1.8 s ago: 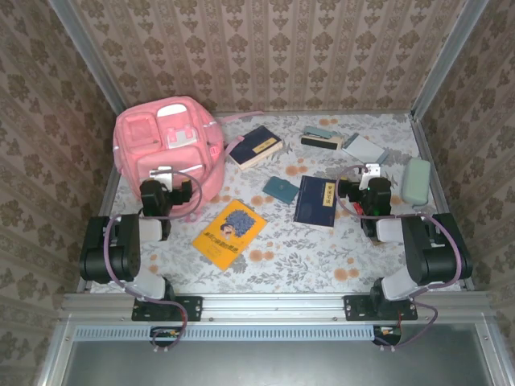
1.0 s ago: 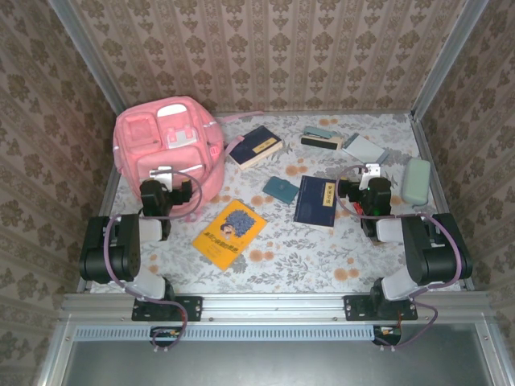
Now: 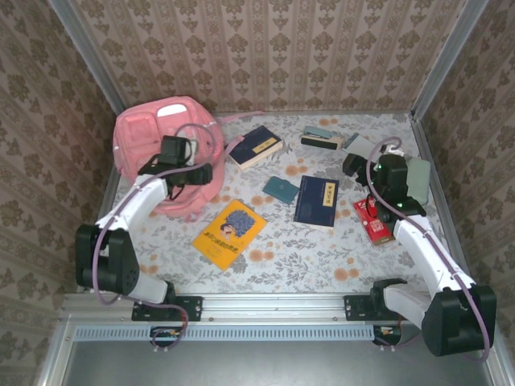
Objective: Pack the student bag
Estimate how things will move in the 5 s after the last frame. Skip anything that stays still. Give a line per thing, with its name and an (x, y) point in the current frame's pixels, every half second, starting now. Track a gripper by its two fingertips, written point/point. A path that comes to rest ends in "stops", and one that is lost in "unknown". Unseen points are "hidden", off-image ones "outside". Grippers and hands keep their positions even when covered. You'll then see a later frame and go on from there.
pink backpack: (169, 155) (169, 155) (169, 155) (169, 155) (169, 155) (169, 155) (169, 155) (184, 174) (189, 186) stops
yellow picture book: (229, 234) (229, 234) (239, 230) (257, 218) (300, 185) stops
small teal wallet: (281, 190) (281, 190) (281, 190) (287, 182) (312, 152) stops
thin navy book: (316, 201) (316, 201) (316, 201) (322, 201) (347, 199) stops
robot's left gripper: (186, 173)/(206, 174) (204, 222)/(226, 225) (197, 260)/(220, 255) (231, 242)/(254, 240) (267, 198)/(289, 199) (208, 166)/(225, 165) (219, 170)/(219, 170) (229, 195)/(229, 195) (229, 214)/(229, 214) (228, 214)/(229, 214) (230, 207)/(231, 207)
robot's right gripper: (352, 159)/(378, 170) (327, 177)/(355, 183) (315, 186)/(343, 189) (317, 186)/(345, 189) (317, 187)/(345, 190) (306, 195)/(334, 196) (297, 197)/(325, 196) (282, 195)/(300, 193) (265, 199)/(274, 197) (247, 196)/(254, 195) (241, 194)/(248, 194)

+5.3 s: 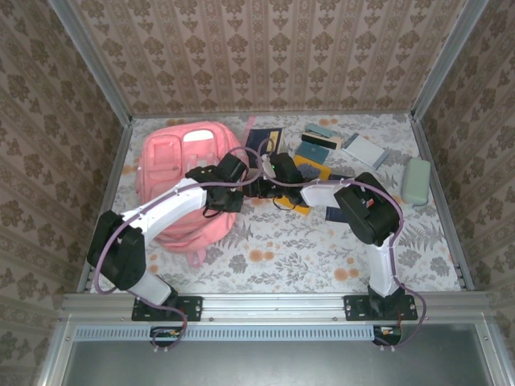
pink backpack: (190, 184) (190, 185) (190, 185) (191, 185) (198, 184) (204, 182) stops
robot's left gripper: (231, 206)/(232, 206) (232, 207)/(233, 207) (232, 207)/(233, 207) (233, 206)/(233, 206) (233, 206)/(234, 206) (234, 208)/(234, 208) (223, 198)/(236, 196) (220, 207)/(231, 202) (230, 192)/(237, 188) (231, 185)/(239, 181) (230, 205)/(239, 202)
robot's right gripper: (241, 190)/(250, 190) (241, 187)/(248, 188) (241, 186)/(245, 186) (242, 185)/(243, 185) (251, 190)/(252, 190) (254, 201)/(254, 201) (249, 209)/(249, 209) (246, 212)/(247, 212) (237, 226)/(237, 226) (226, 240)/(230, 237) (255, 201)/(265, 199)

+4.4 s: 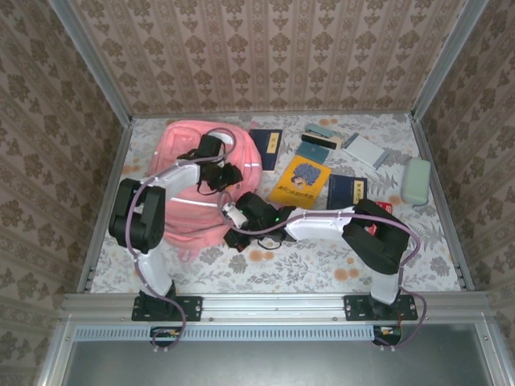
robot's left gripper: (231, 186)/(239, 182) (225, 195)/(234, 191) (235, 217)/(245, 214) (235, 219)/(245, 217) (237, 220)/(240, 220) (239, 218)/(239, 218) (242, 219)/(242, 219) (242, 216)/(242, 216) (232, 220)/(232, 220) (220, 233)/(220, 233) (210, 239)/(210, 239)
robot's right gripper: (226, 241)/(226, 241) (248, 210)/(256, 207) (265, 199)/(277, 198) (271, 202)/(282, 201) (271, 202)/(283, 201) (256, 193)/(269, 194) (246, 199)/(256, 201) (250, 197)/(250, 197) (246, 194)/(247, 195) (253, 189)/(253, 189) (258, 168)/(269, 171)

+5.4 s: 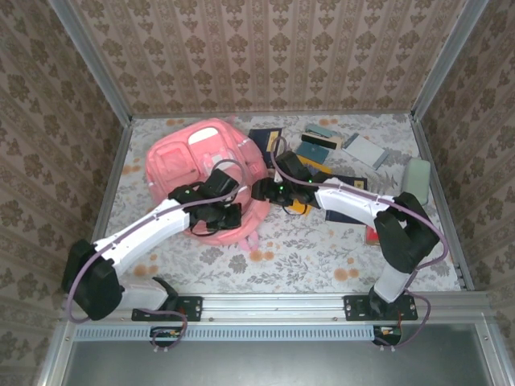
pink backpack: (208, 179) (208, 179) (208, 174) (204, 179) (209, 183) (212, 179) (211, 177) (211, 177) (212, 180) (213, 185) (215, 187)
robot's left gripper: (237, 225)/(237, 225) (244, 223)/(244, 223) (225, 222)/(225, 222) (205, 236)/(205, 236) (224, 234)/(224, 234) (247, 224)/(247, 224) (248, 226)/(248, 226) (236, 234)/(236, 234) (229, 235)/(229, 235) (242, 233)/(242, 233) (246, 232)/(246, 232)
robot's right gripper: (254, 195)/(268, 198) (258, 207)/(258, 207) (267, 194)/(268, 194) (286, 168)/(287, 168) (271, 181)/(281, 184) (262, 206)/(275, 212) (264, 208)/(264, 209) (270, 196)/(270, 196) (266, 185)/(274, 191) (260, 201)/(271, 207) (264, 209)/(278, 213)

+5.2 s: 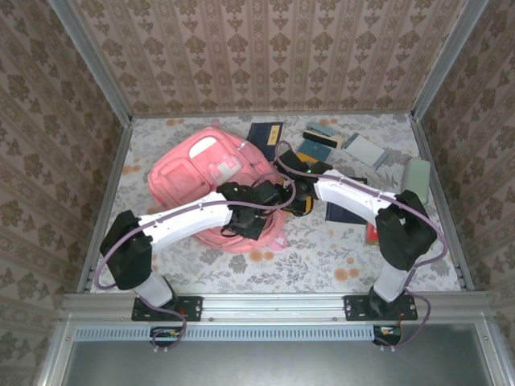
pink backpack: (215, 187) (215, 187) (209, 175) (209, 171) (209, 171) (208, 171) (209, 171) (209, 171) (209, 171) stops
robot's left gripper: (247, 232)/(247, 232) (248, 231)/(248, 231) (240, 238)/(240, 238) (223, 230)/(232, 230) (229, 218)/(238, 213) (236, 219)/(244, 215) (236, 227)/(242, 224) (238, 226)/(244, 223) (240, 223)/(241, 223) (221, 232)/(221, 232) (192, 225)/(192, 225)
robot's right gripper: (268, 209)/(285, 213) (268, 227)/(276, 231) (271, 202)/(272, 203) (269, 198)/(270, 199) (265, 198)/(267, 199) stops

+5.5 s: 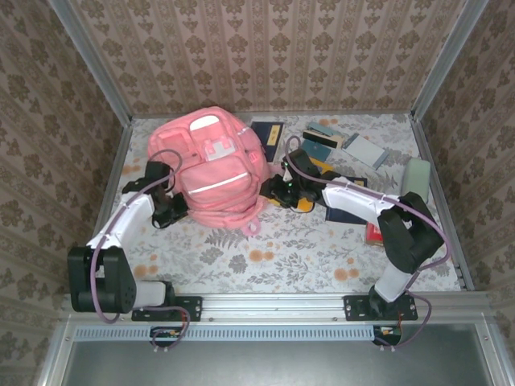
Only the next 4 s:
robot's left gripper: (182, 217)/(182, 217) (200, 223)/(200, 223) (203, 223)/(203, 223) (204, 223)/(204, 223) (204, 223)/(204, 223) (199, 223)/(199, 223) (176, 214)/(176, 214) (190, 213)/(190, 213) (192, 216)/(192, 216)
robot's right gripper: (261, 195)/(269, 200) (231, 194)/(240, 194) (218, 220)/(225, 216) (214, 223)/(218, 213) (214, 220)/(217, 213) (217, 215)/(218, 214) (223, 217)/(224, 214) (207, 220)/(212, 207) (205, 214)/(206, 211)

